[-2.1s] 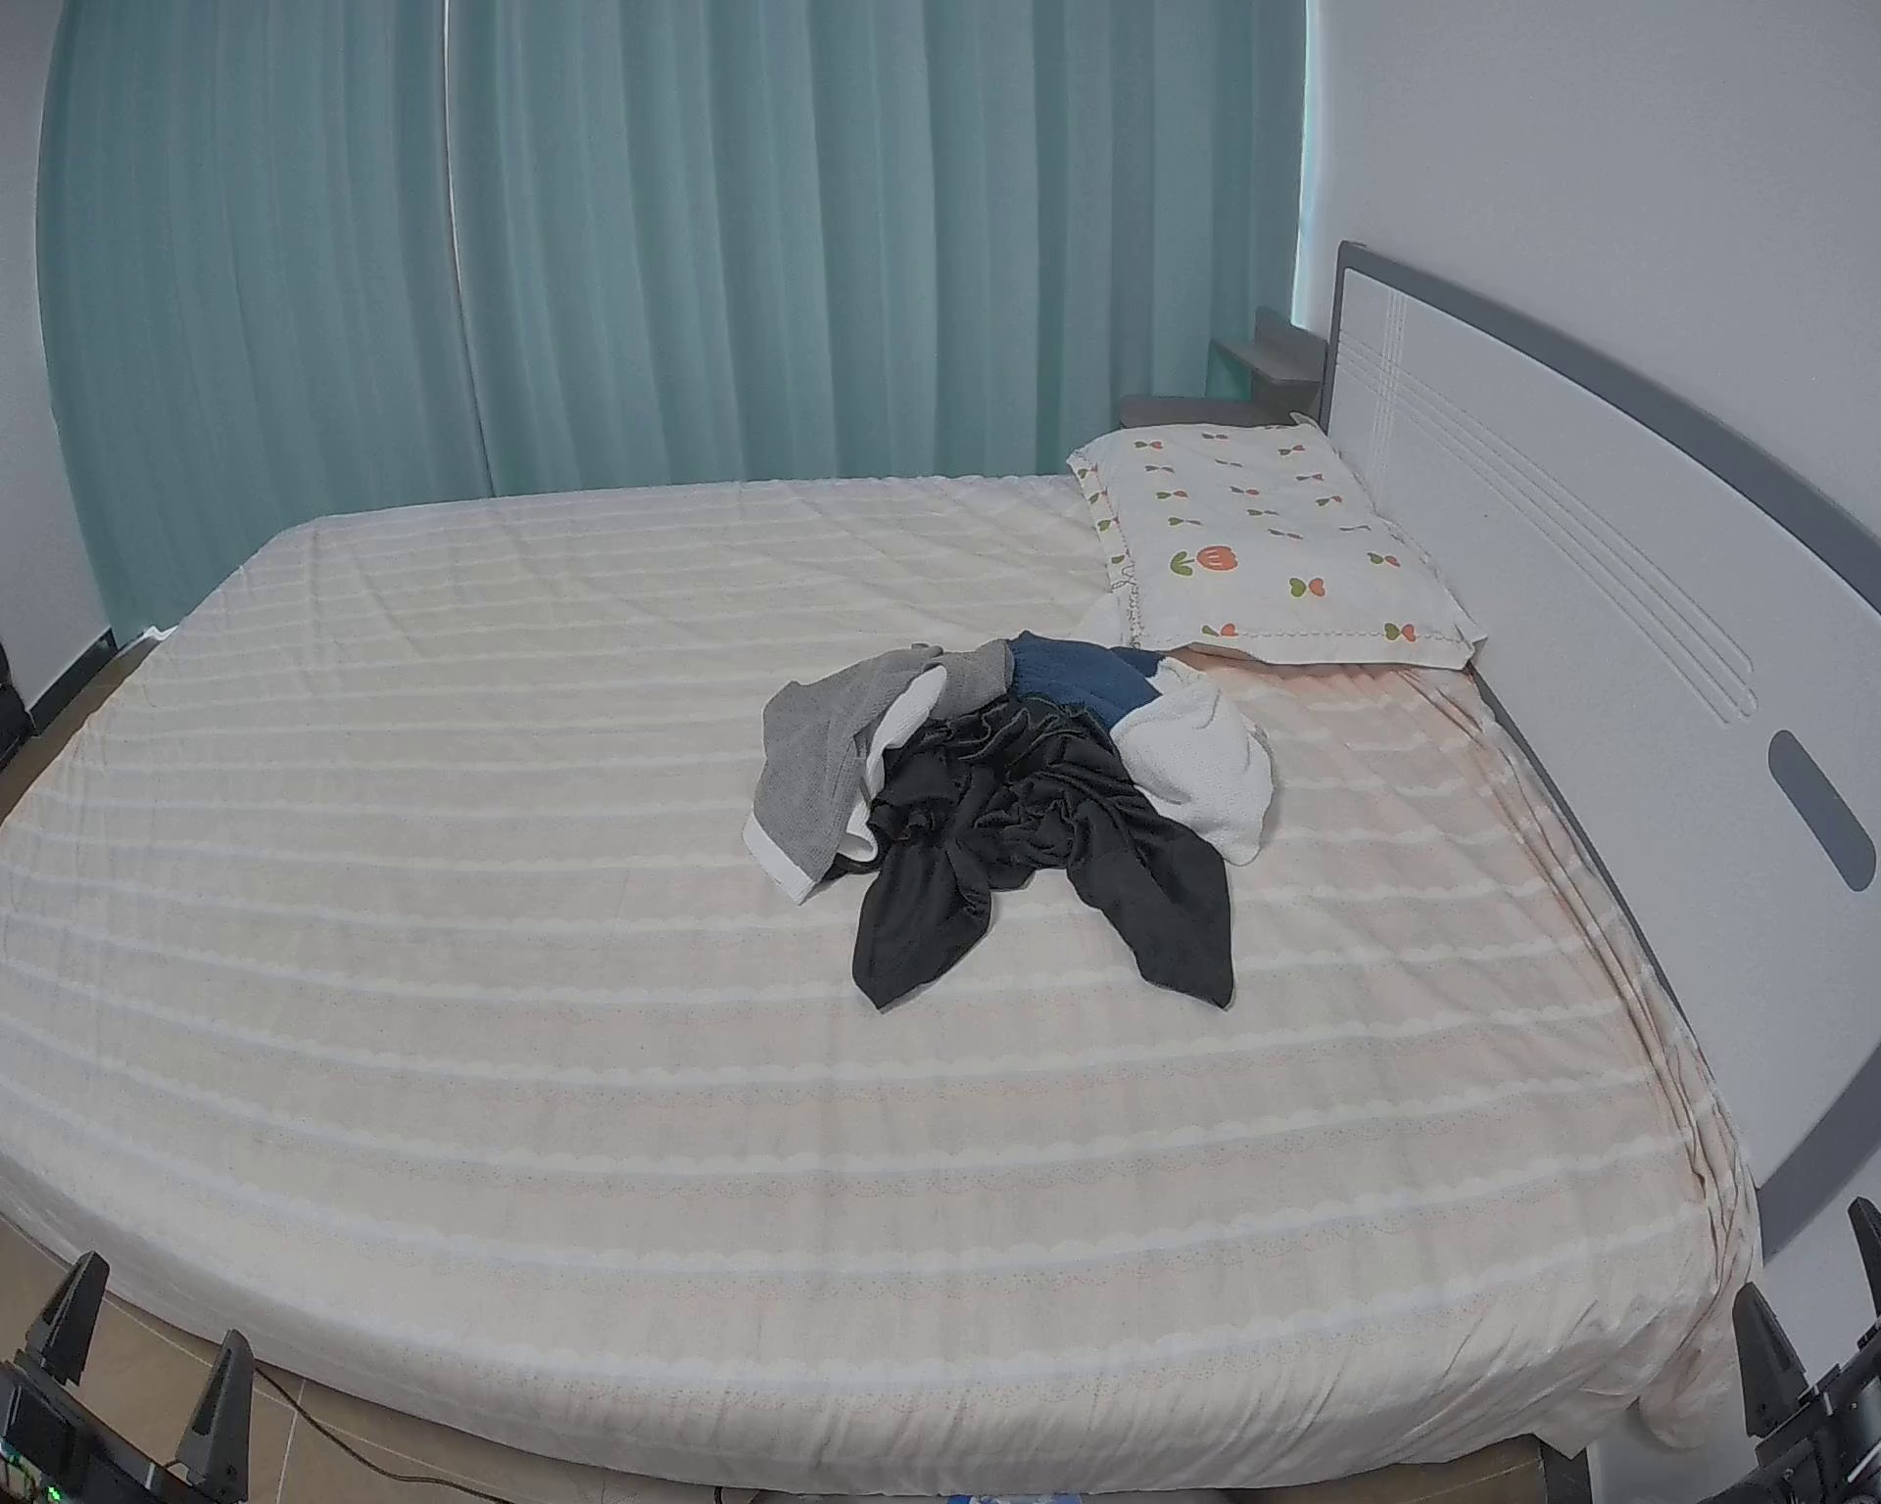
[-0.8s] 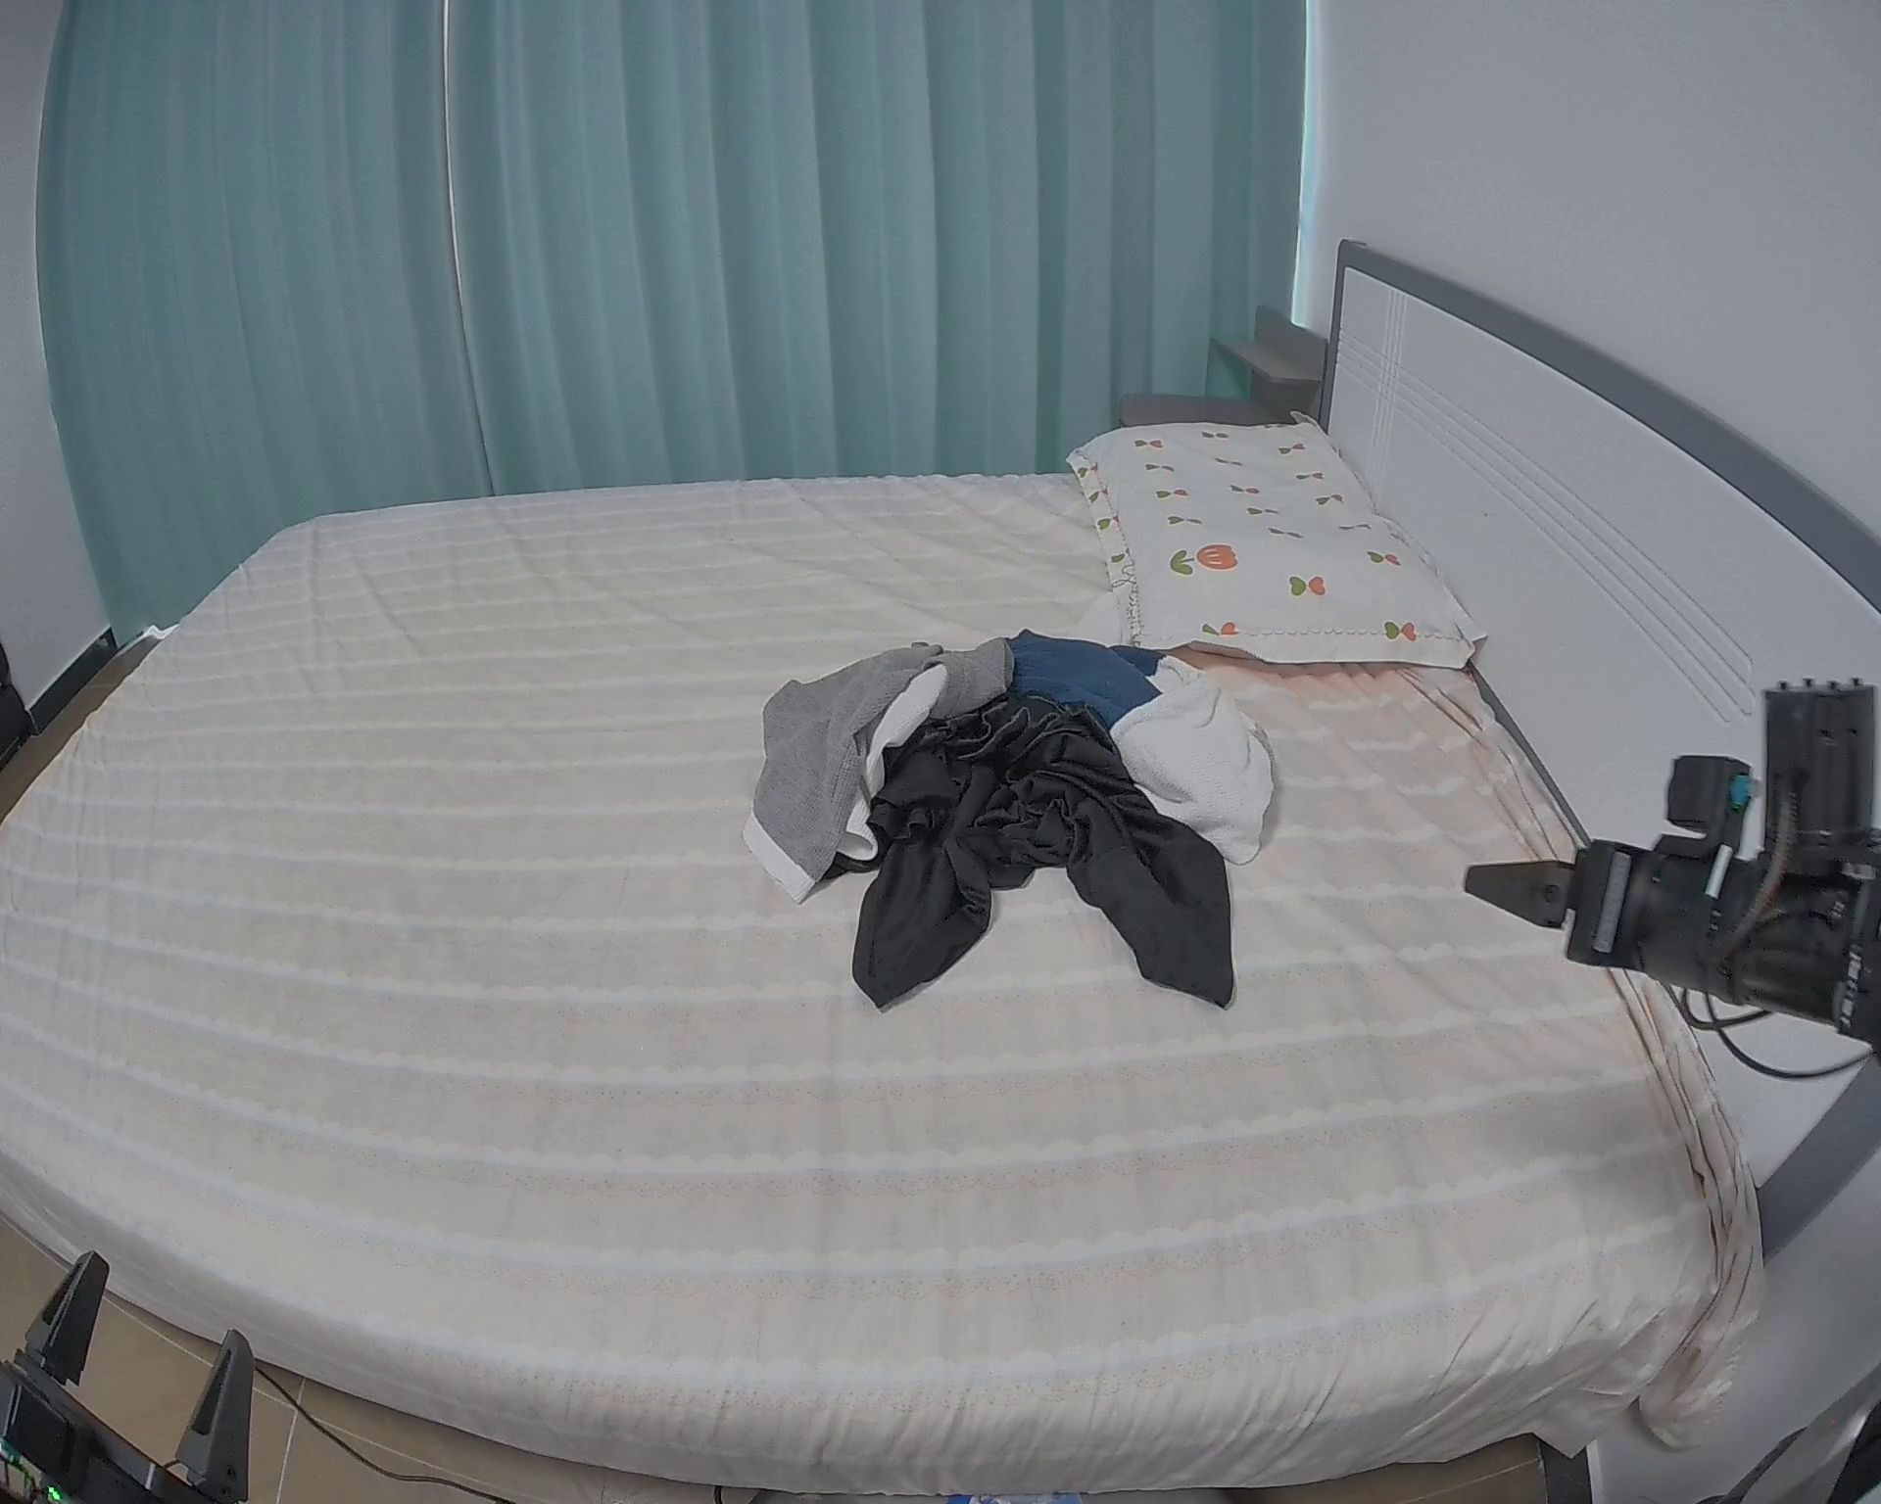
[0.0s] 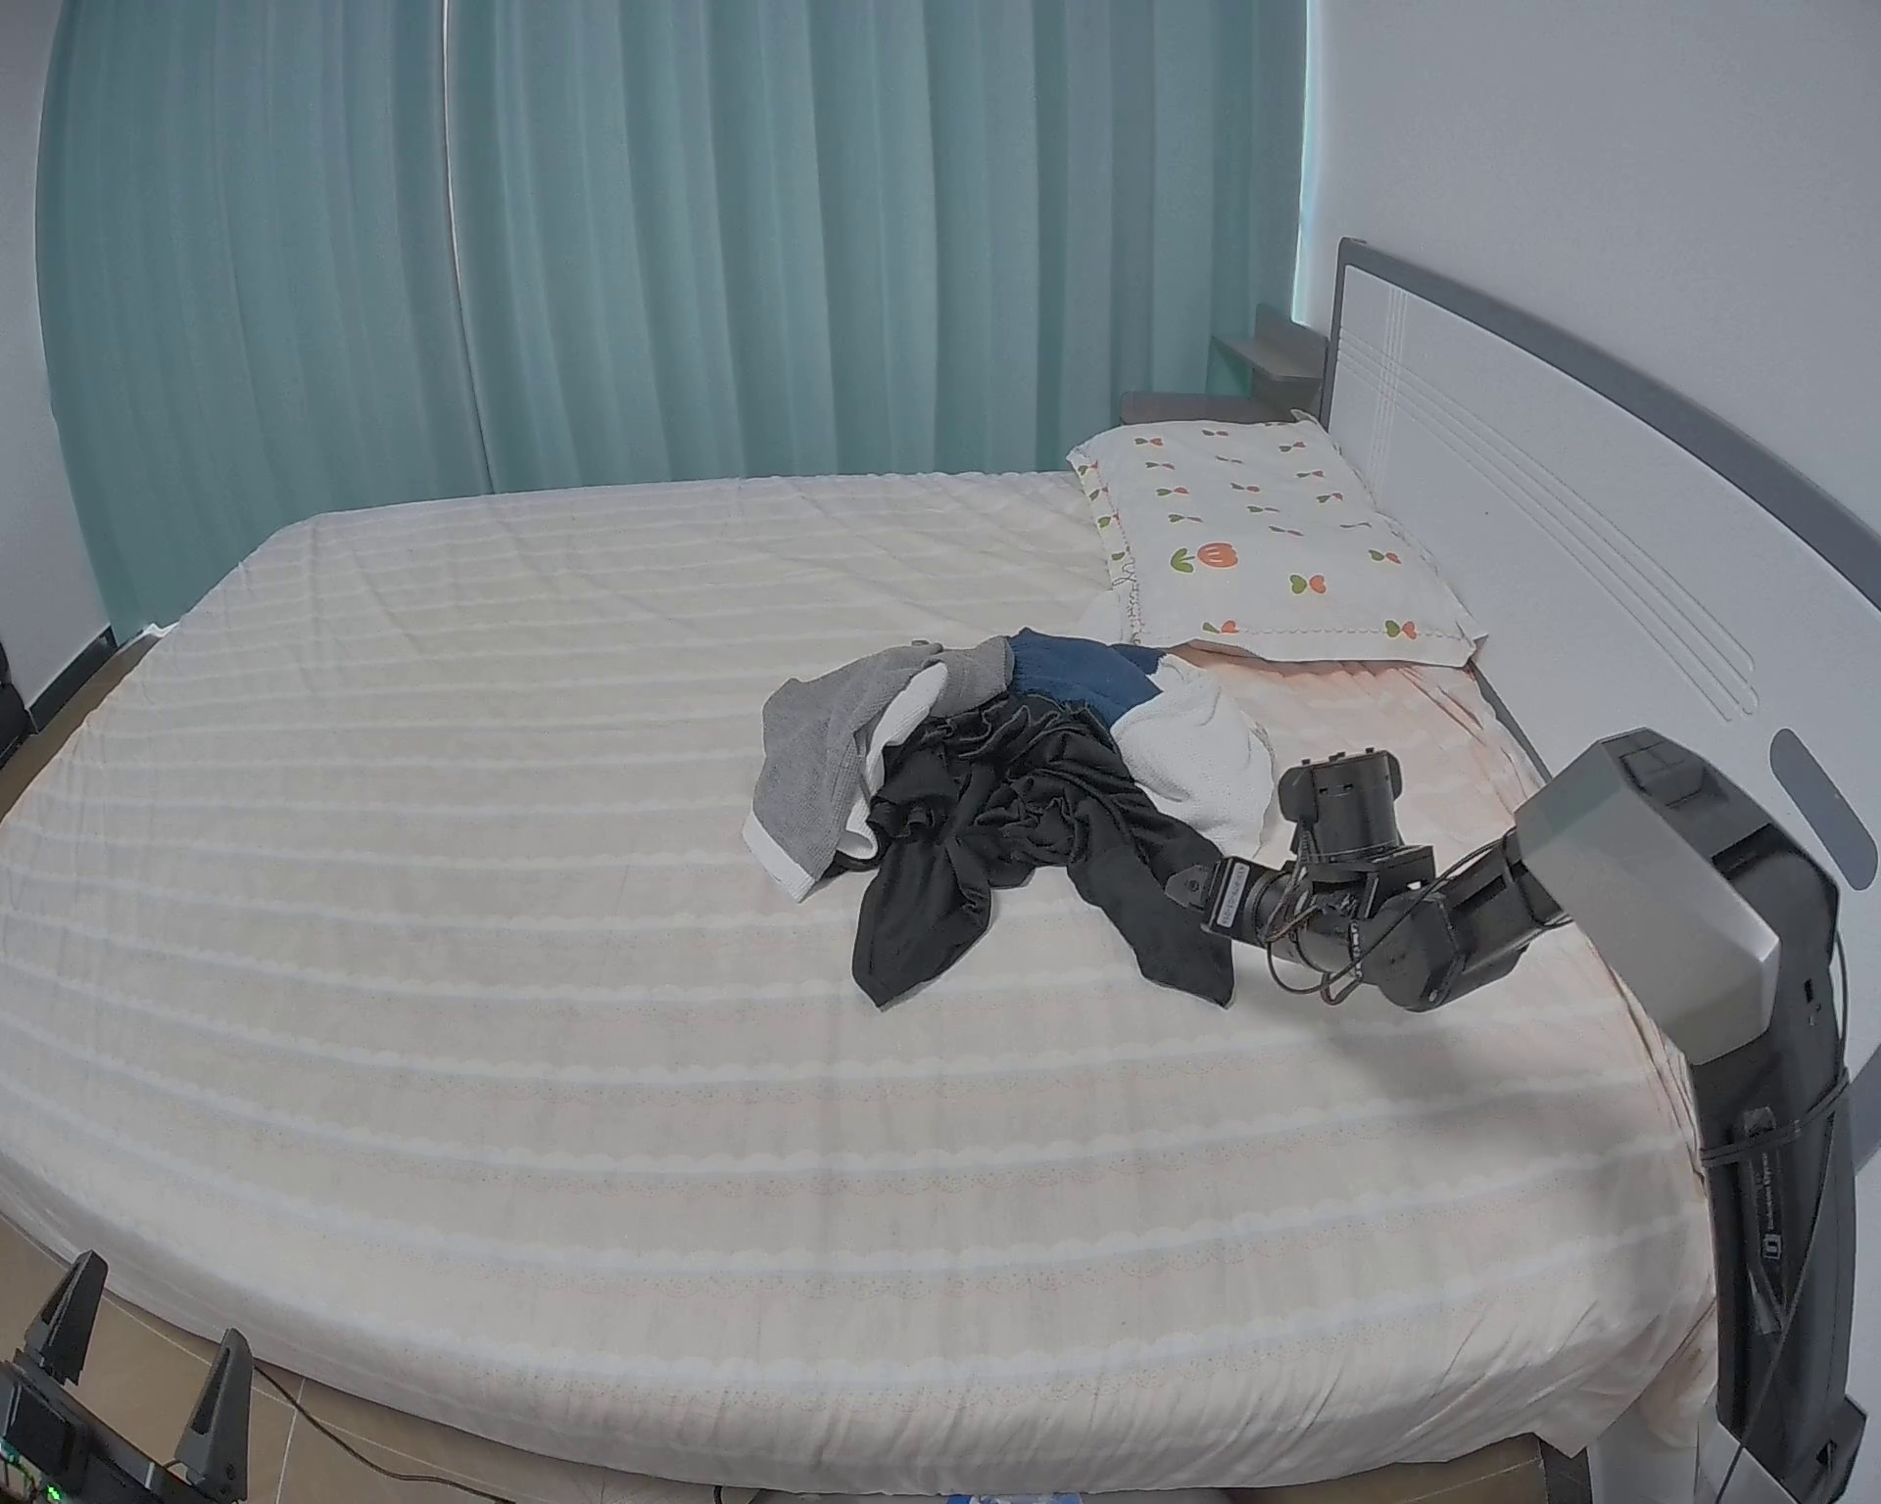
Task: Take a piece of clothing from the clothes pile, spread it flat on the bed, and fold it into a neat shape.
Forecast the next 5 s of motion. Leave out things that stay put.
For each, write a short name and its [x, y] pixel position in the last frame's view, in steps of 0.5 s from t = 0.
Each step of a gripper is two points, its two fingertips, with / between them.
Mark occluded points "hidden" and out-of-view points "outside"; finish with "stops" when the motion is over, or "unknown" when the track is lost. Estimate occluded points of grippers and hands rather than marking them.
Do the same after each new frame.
black T-shirt: [1040, 864] [1040, 864] [1039, 862] [1043, 865] [1055, 875] [1079, 922] [1093, 949] [1097, 951] [1116, 959] [1147, 968] [1153, 975]
robot's left gripper: [99, 1257]/[234, 1333] [99, 1257]/[234, 1333] [98, 1257]/[233, 1332] [99, 1257]/[233, 1332] [81, 1239]/[208, 1313] [46, 1010]/[156, 1114] [425, 982]/[578, 1069] [781, 1041]/[942, 1082] [870, 1036]/[1023, 1044] [852, 1027]/[990, 1008] [882, 1049]/[910, 1046]
robot's right gripper: [1181, 876]/[1287, 913] [1146, 901]/[1247, 935] [1168, 932]/[1176, 934] [1193, 946]/[1199, 948] [1246, 933]/[1253, 935] [1266, 912]/[1273, 913] [1296, 932]/[1302, 932] [1275, 914]/[1282, 913] [1257, 903]/[1263, 901] [1329, 839]/[1333, 837] [1349, 822]/[1354, 821]

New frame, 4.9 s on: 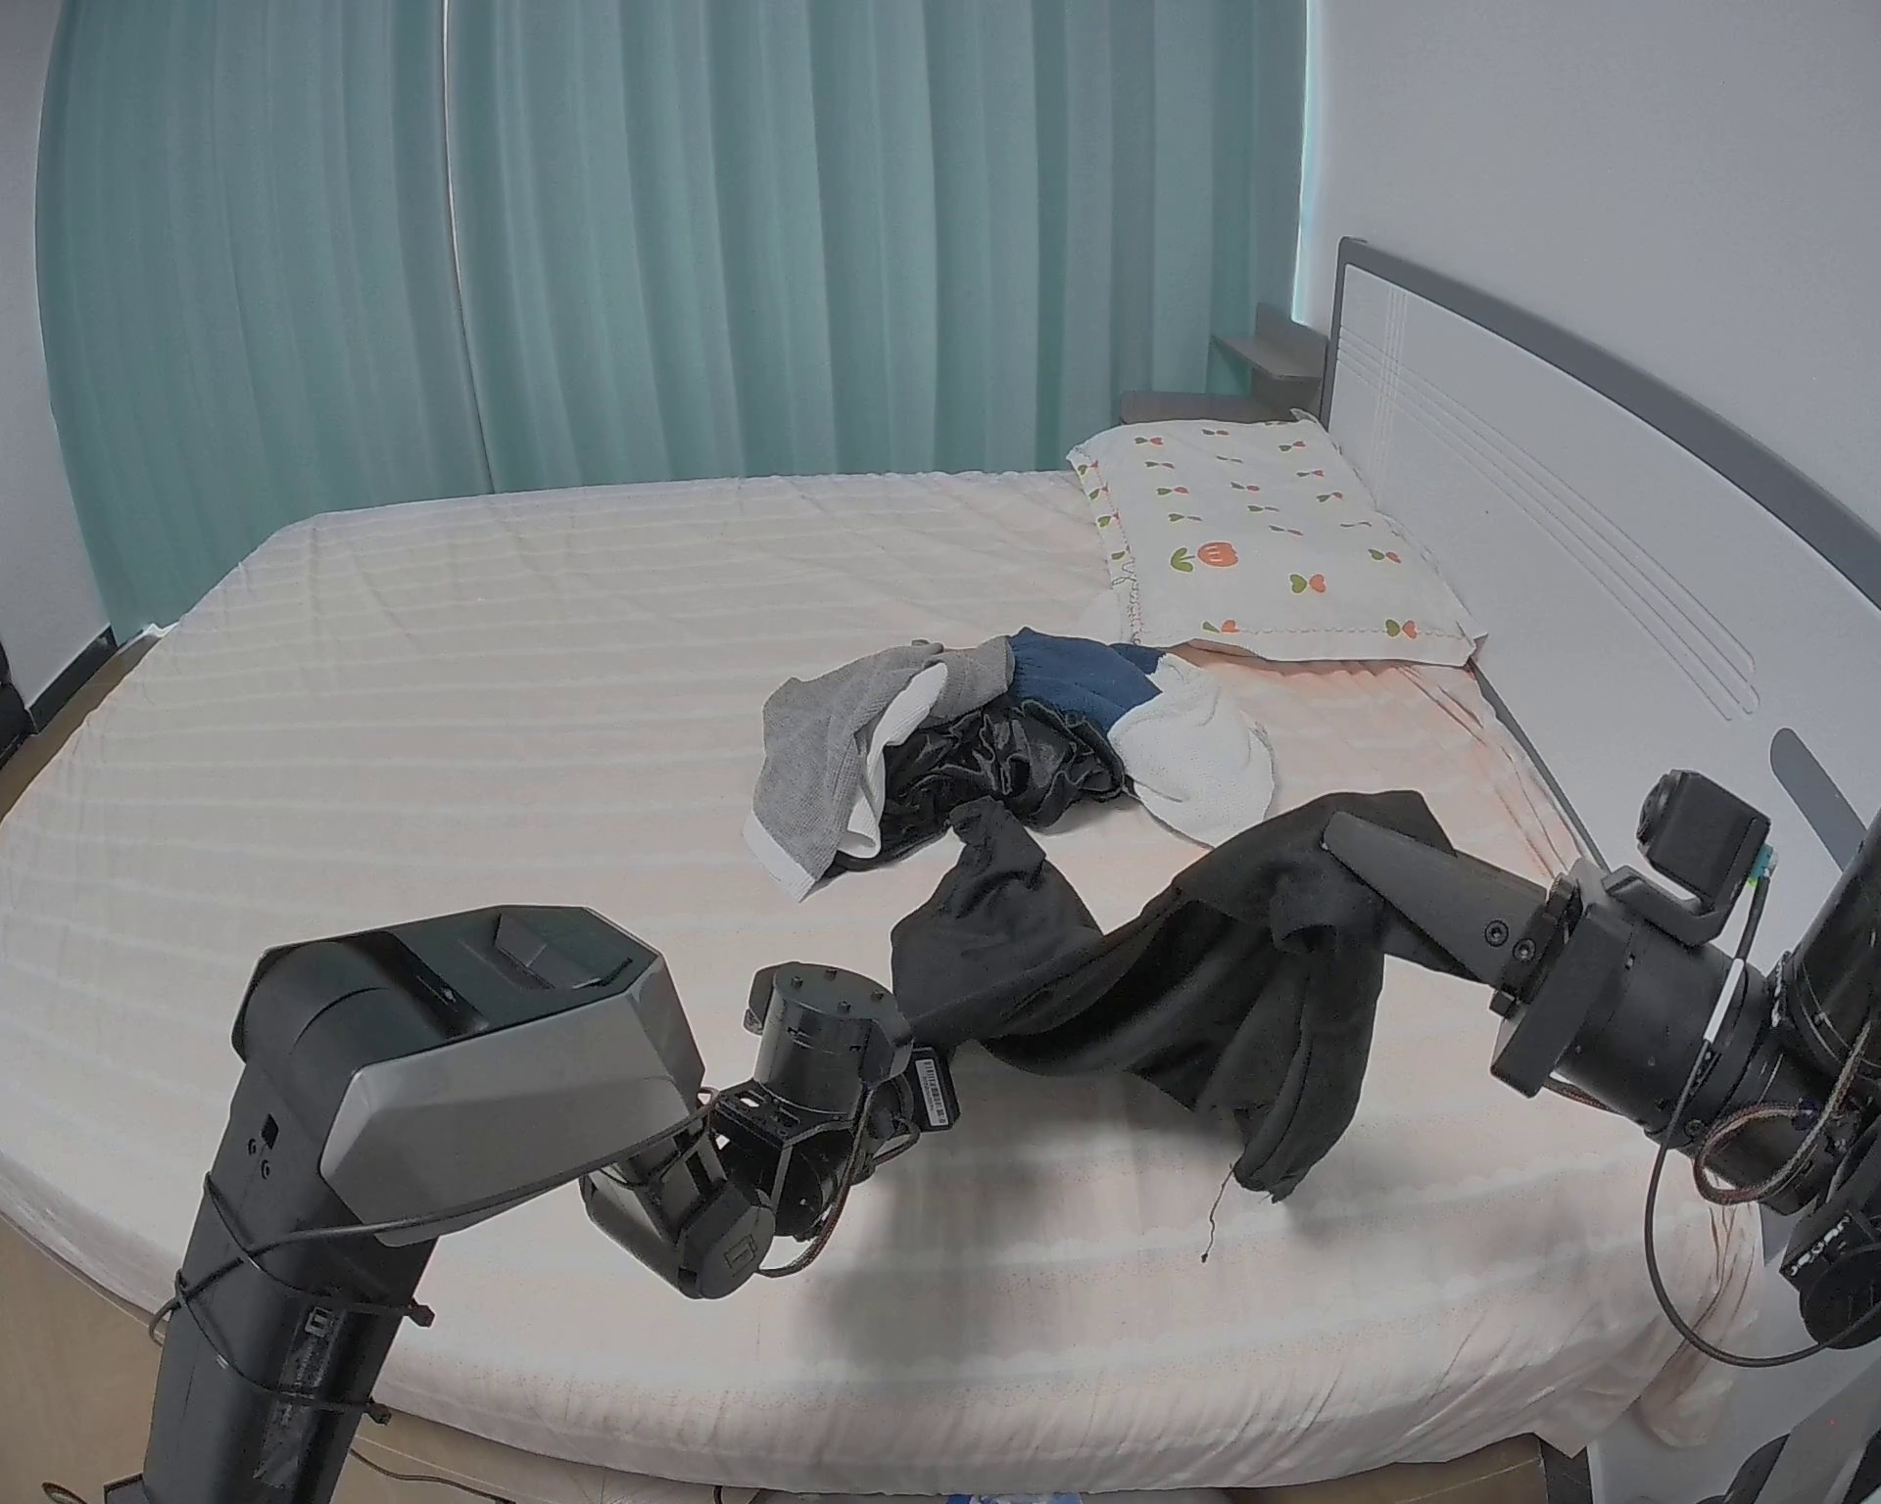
black T-shirt: [1161, 966] [1123, 1011] [1111, 958] [1069, 1031] [1048, 1036] [1044, 1023] [1060, 1025] [1072, 1034] [1083, 1044] stops
robot's left gripper: [865, 1049]/[940, 1038] [861, 1042]/[871, 1041] [765, 925]/[775, 921] [735, 981]/[744, 975] [729, 1029]/[738, 1023] [735, 1036]/[743, 1030] [730, 1032]/[738, 1026] [714, 1004]/[723, 998] [691, 989]/[699, 982] [653, 1000]/[661, 992] [640, 999]/[648, 992]
robot's right gripper: [1353, 812]/[1357, 812] [1323, 847]/[1329, 847] [1350, 672]/[1356, 675] [1322, 885]/[1328, 888] [1305, 929]/[1311, 932] [1299, 928]/[1305, 931] [1301, 921]/[1307, 925] [1301, 889]/[1307, 892] [1292, 881]/[1298, 885] [1287, 877]/[1293, 881] [1290, 857]/[1296, 861]

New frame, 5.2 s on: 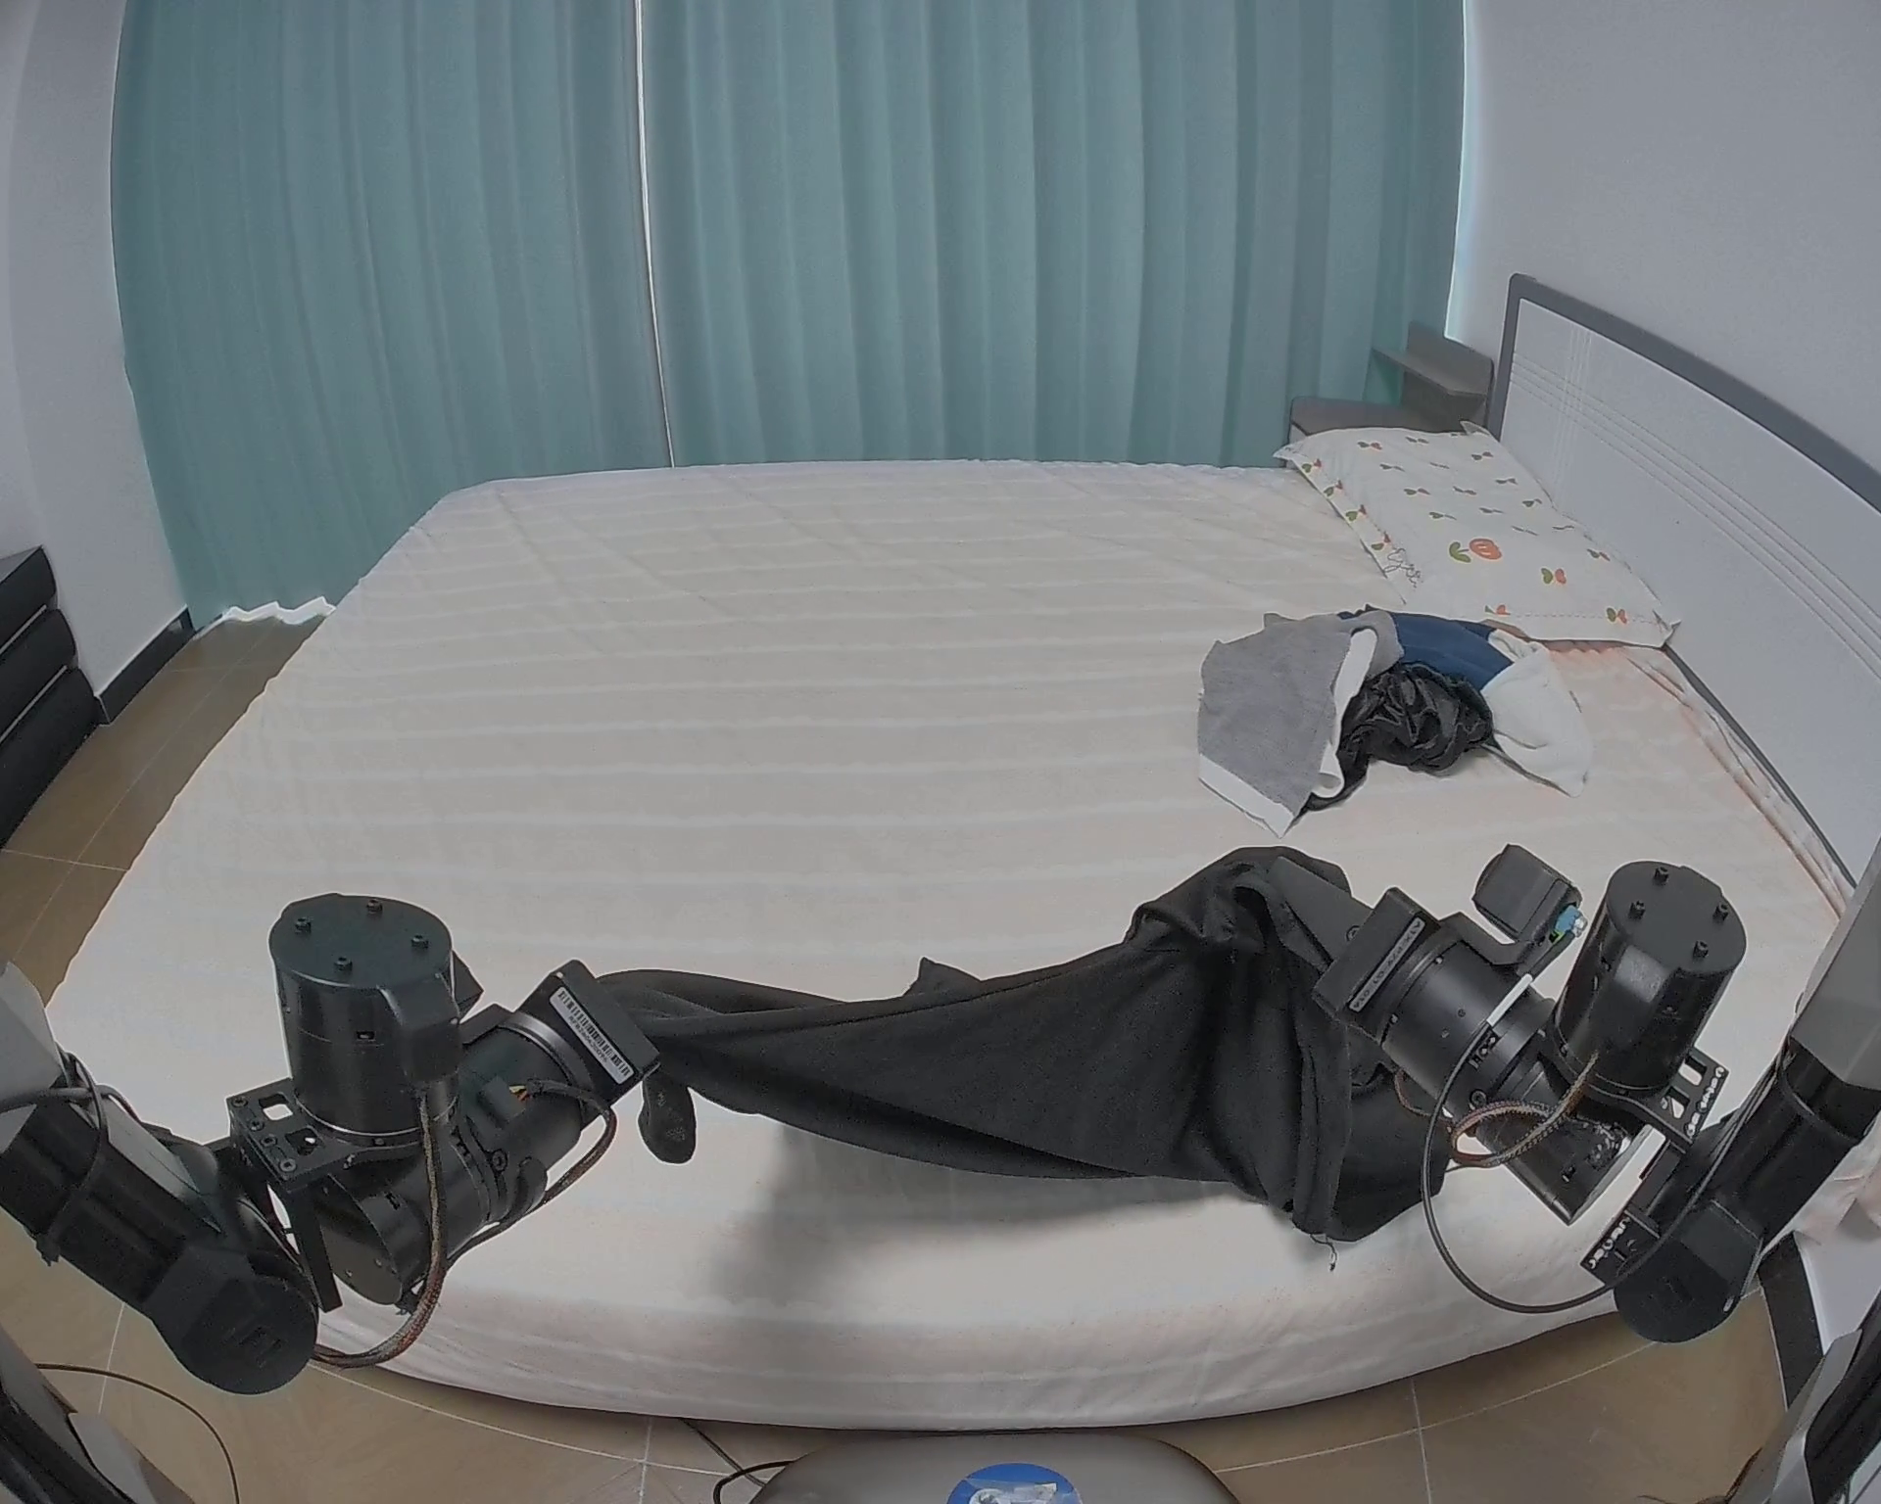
black T-shirt: [1093, 1049] [1093, 1063] [1088, 1072] [1081, 1016] [1124, 929] [1174, 864] [1124, 898] [1087, 1013] [1071, 1087] [1055, 1123] [1052, 1133]
robot's left gripper: [639, 1003]/[647, 995] [641, 1013]/[649, 1006] [647, 1023]/[655, 1016] [605, 1024]/[614, 1018] [562, 757]/[571, 747] [625, 669]/[634, 659] [730, 727]/[739, 719] [765, 799]/[773, 791] [762, 876]/[771, 866] [668, 967]/[749, 878] [644, 950]/[722, 856]
robot's right gripper: [1289, 860]/[1295, 864] [1288, 869]/[1294, 873] [1300, 905]/[1305, 908] [1415, 878]/[1419, 881] [1624, 473]/[1624, 481] [1616, 258]/[1620, 267] [1456, 411]/[1461, 416] [1351, 556]/[1358, 560] [1299, 698]/[1309, 703] [1255, 826]/[1349, 863] [1335, 862]/[1416, 913]

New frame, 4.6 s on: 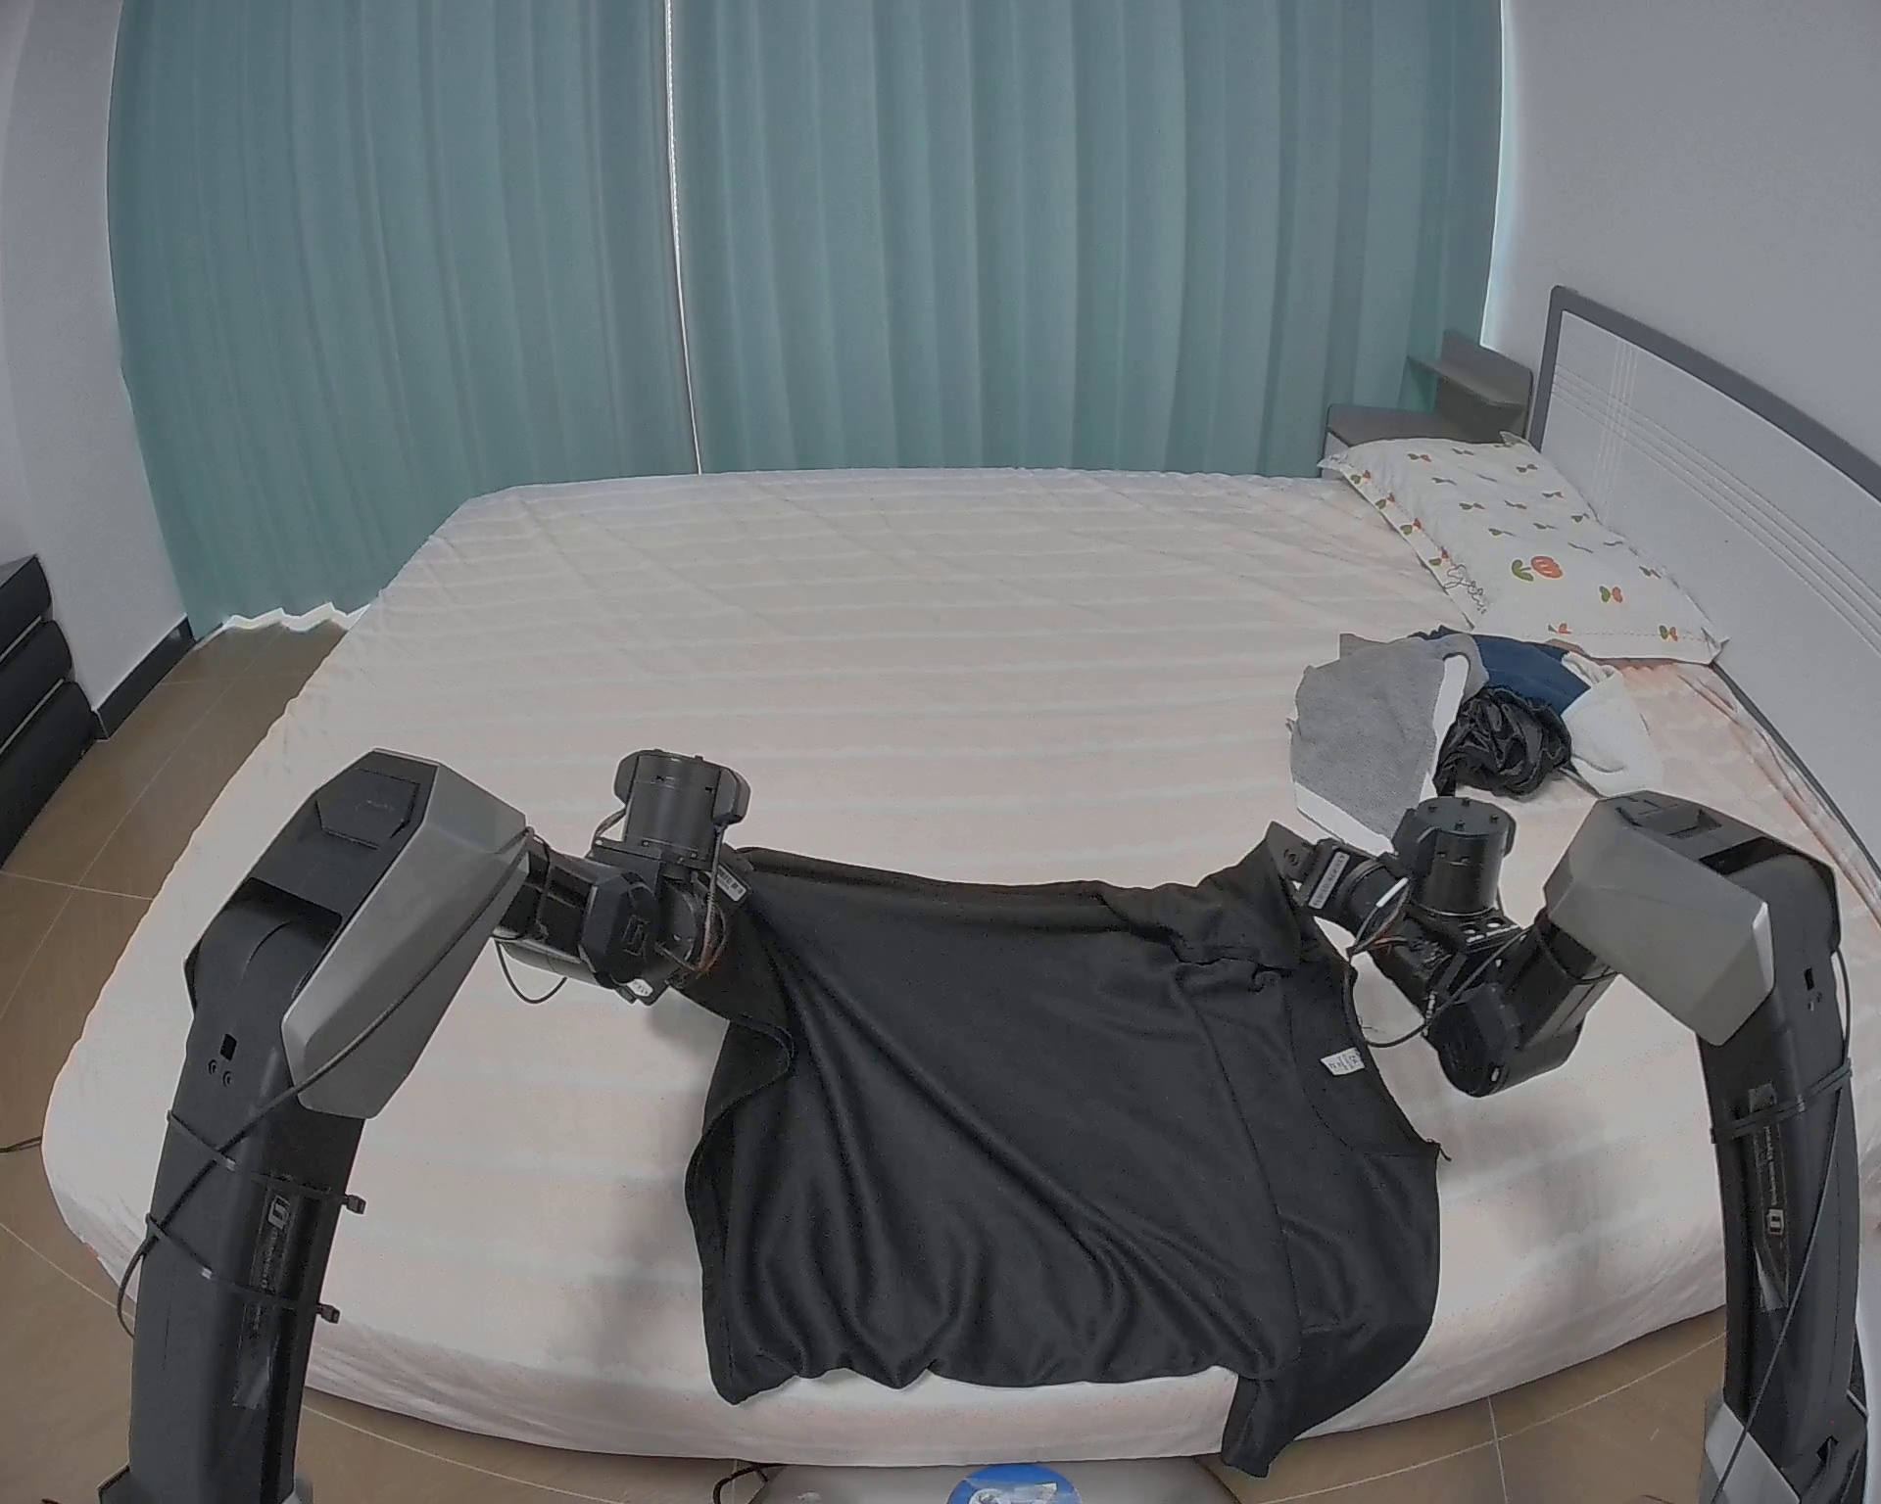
black T-shirt: [1052, 1128] [1052, 1134] [1052, 1134] [1052, 1134] [1049, 1119] [1046, 1081] [1008, 1081] [1001, 1087] [993, 1093] [1017, 1090] [1051, 1085]
robot's left gripper: [650, 964]/[731, 875] [647, 946]/[724, 849] [624, 1042]/[702, 938] [633, 1133]/[695, 1014] [642, 1148]/[707, 1029] [645, 1142]/[708, 1023] [646, 1153]/[713, 1036] [646, 1147]/[710, 1029] [640, 1141]/[704, 1023] [622, 1145]/[691, 1032] [595, 1185]/[687, 1096]
robot's right gripper: [1282, 820]/[1374, 860] [1345, 884]/[1424, 936] [1379, 965]/[1447, 1025] [1383, 1039]/[1446, 1102] [1379, 1046]/[1441, 1107] [1375, 1052]/[1437, 1113] [1369, 1059]/[1433, 1120] [1314, 1088]/[1386, 1139] [1323, 1128]/[1350, 1139] [1417, 1115]/[1422, 1117] [1485, 1060]/[1488, 1063]

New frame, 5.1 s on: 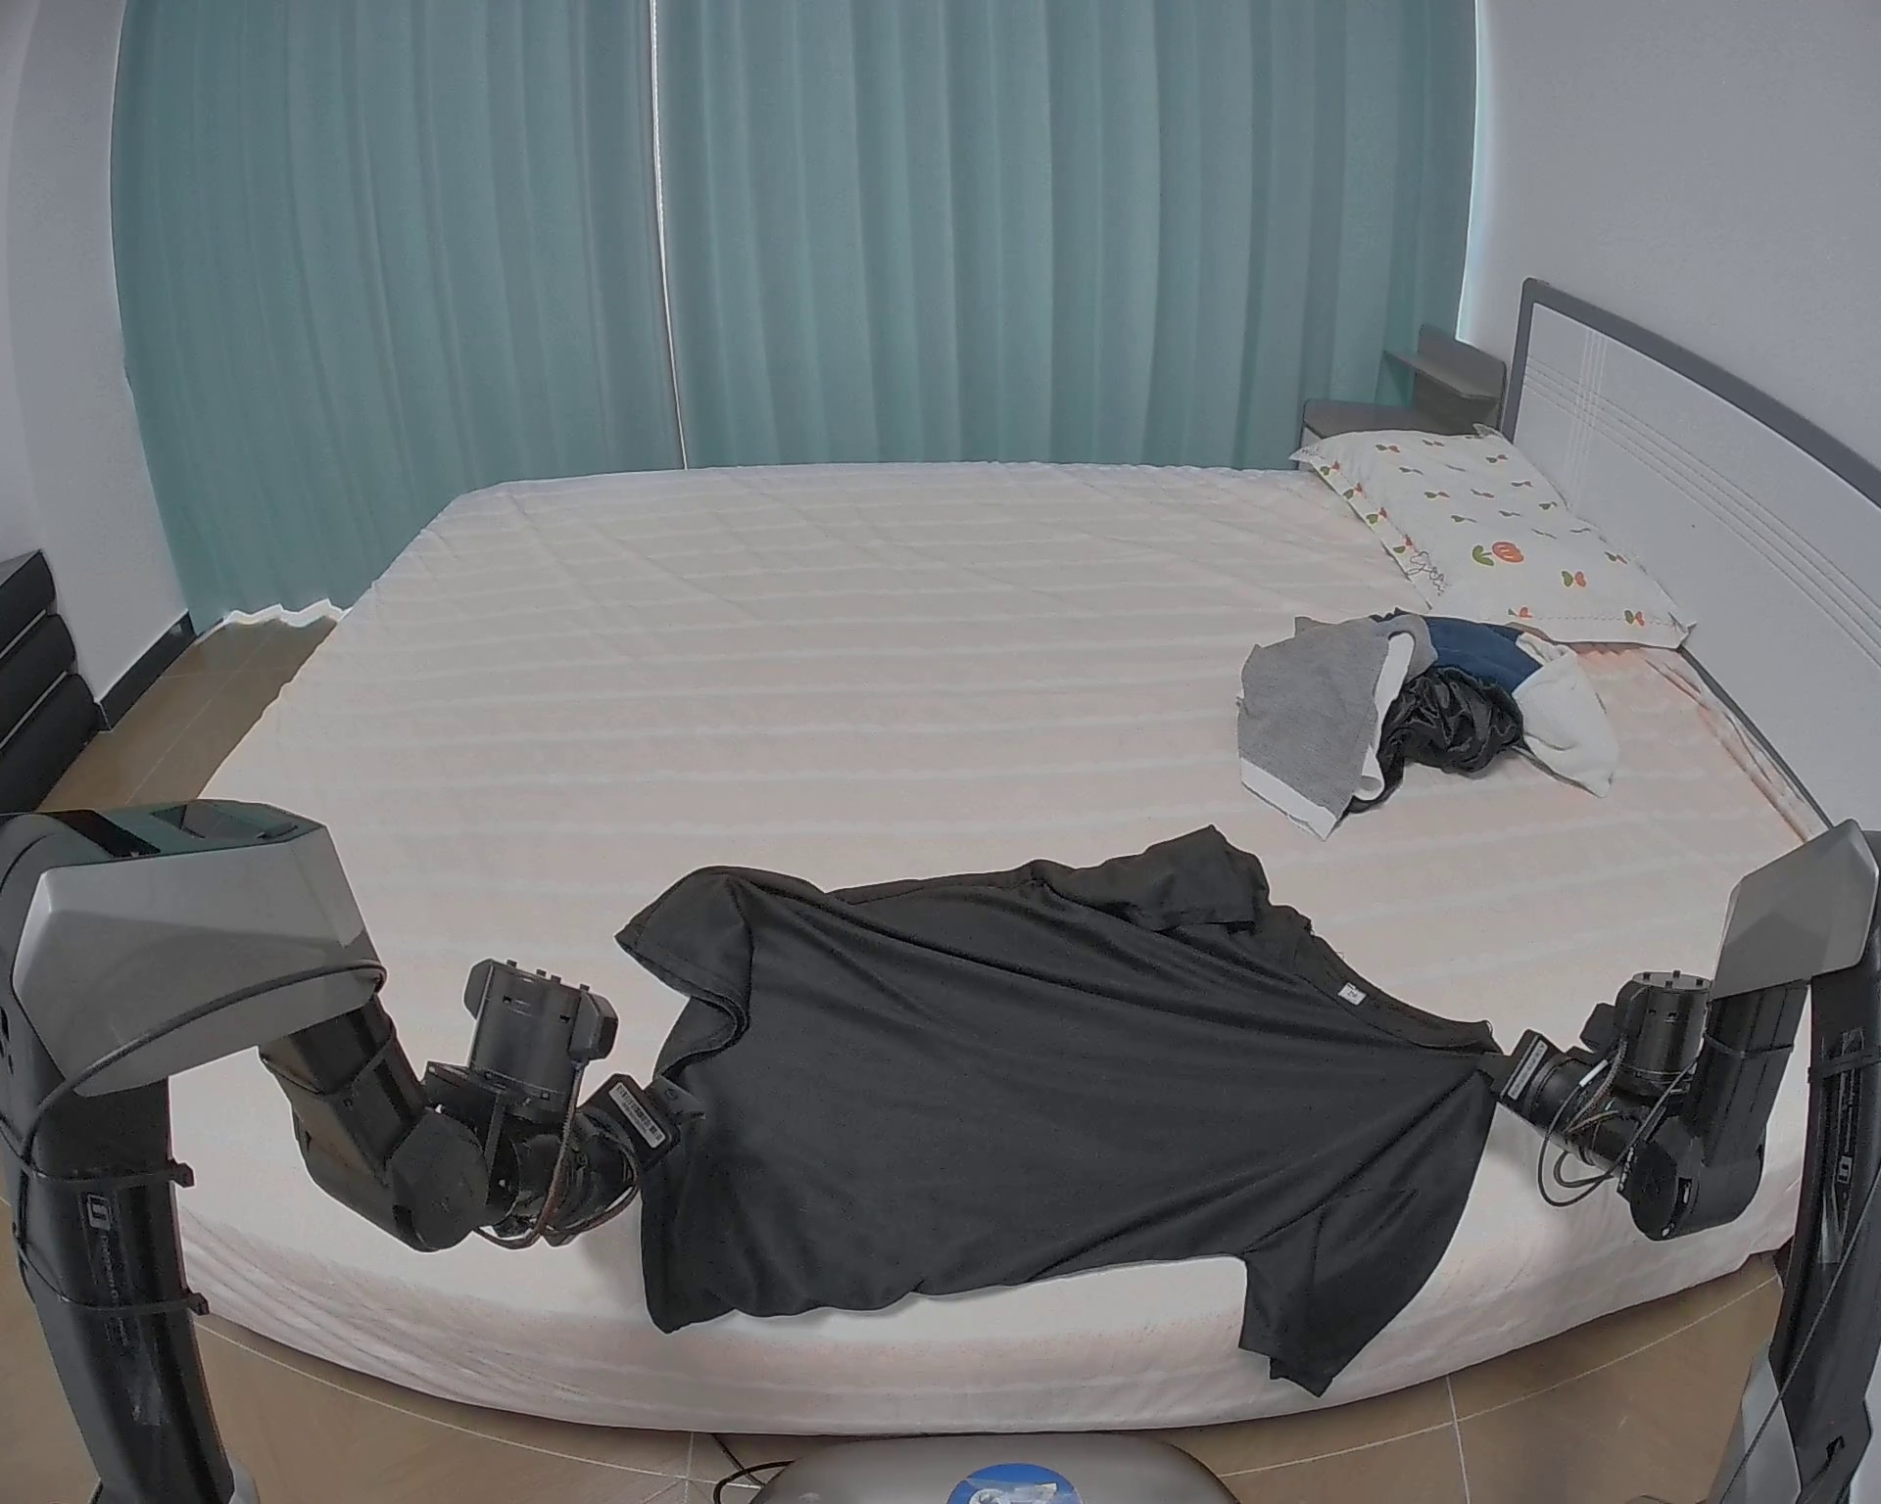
black T-shirt: [1058, 1084] [1076, 1078] [1079, 1078] [1079, 1078] [1079, 1080] [1079, 1081] [1079, 1081] [1077, 1083] [1062, 1097] [1033, 1124] [1025, 1134]
robot's left gripper: [601, 1194]/[695, 1108] [626, 1224]/[732, 1149] [644, 1263]/[759, 1199] [660, 1285]/[786, 1236] [709, 1262]/[716, 1259] [676, 1236]/[683, 1233] [623, 1194]/[629, 1191] [619, 1194]/[626, 1190] [574, 1209]/[581, 1206] [533, 1257]/[540, 1255] [495, 1254]/[619, 1213]
robot's right gripper: [1491, 1054]/[1495, 1056] [1517, 1024]/[1520, 1027] [1517, 1030]/[1520, 1033] [1516, 1030]/[1519, 1033] [1513, 1031]/[1517, 1035] [1466, 1014]/[1529, 1069] [1425, 1131]/[1499, 1163] [1420, 1176]/[1451, 1185] [1454, 1247]/[1459, 1247] [1453, 1275]/[1457, 1275] [1408, 1229]/[1489, 1238]

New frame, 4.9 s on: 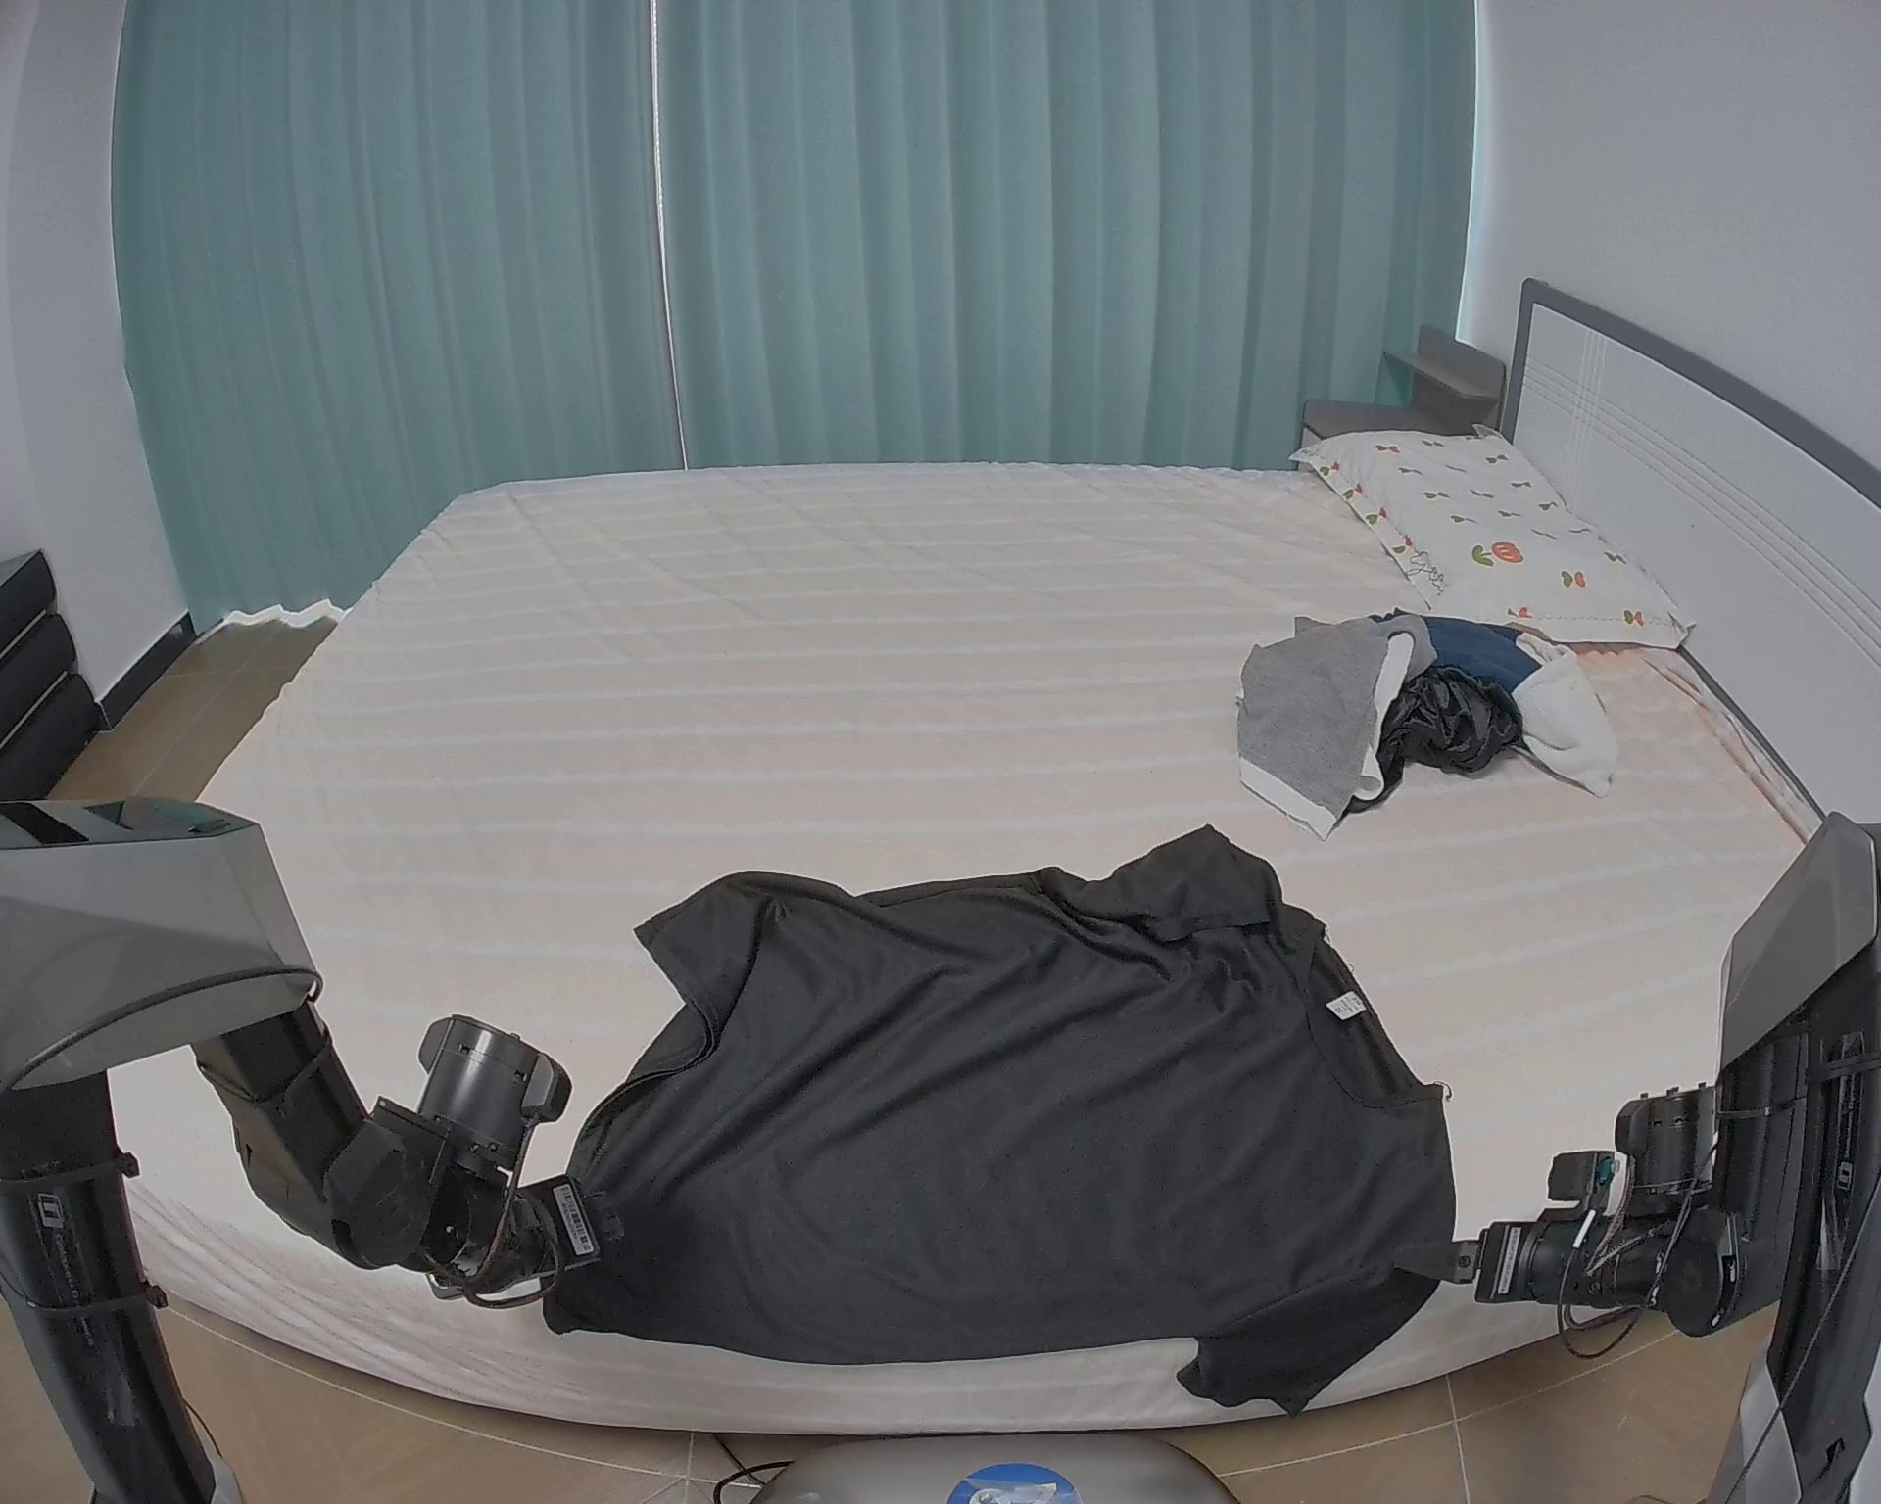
black T-shirt: [1026, 1134] [1023, 1137] [1023, 1201] [1023, 1210] [1023, 1210] [1012, 1204] [1001, 1198] stops
robot's left gripper: [488, 1263]/[613, 1229] [532, 1191]/[633, 1109] [563, 1108]/[640, 1002] [594, 1003]/[668, 906] [594, 1008]/[670, 925] [638, 978]/[654, 962] [583, 892]/[587, 886] [570, 889]/[579, 876] [543, 949]/[595, 853] [563, 996]/[614, 893] [582, 1010]/[636, 907]
robot's right gripper: [1406, 1251]/[1489, 1251] [1422, 1118]/[1478, 1176] [1420, 1086]/[1472, 1148] [1415, 1096]/[1468, 1158] [1408, 1102]/[1463, 1163] [1407, 1102]/[1462, 1163] [1406, 1103]/[1461, 1164] [1404, 1106]/[1460, 1166] [1414, 1077]/[1467, 1139] [1335, 977]/[1405, 1039] [1207, 926]/[1290, 984]

